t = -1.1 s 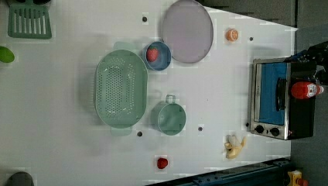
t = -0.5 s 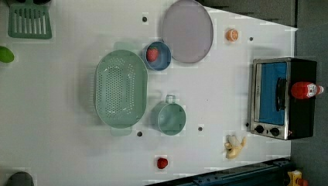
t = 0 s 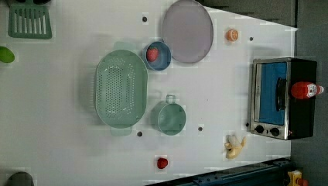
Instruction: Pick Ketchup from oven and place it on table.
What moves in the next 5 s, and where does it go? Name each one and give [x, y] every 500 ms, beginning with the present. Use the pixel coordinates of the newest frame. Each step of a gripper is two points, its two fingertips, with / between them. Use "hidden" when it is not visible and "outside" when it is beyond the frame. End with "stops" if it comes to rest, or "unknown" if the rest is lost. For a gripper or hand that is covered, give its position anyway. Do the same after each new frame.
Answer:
red ketchup bottle: [306, 90] [306, 90] [306, 90] [306, 90] [306, 89] [313, 87] [323, 84] [314, 79] [267, 86] [242, 92] [221, 97]
black robot gripper: outside outside outside [314, 75]/[314, 100] [310, 79]/[310, 99] outside outside outside [262, 75]/[274, 93] [237, 83]/[248, 98] [215, 90]/[226, 103]

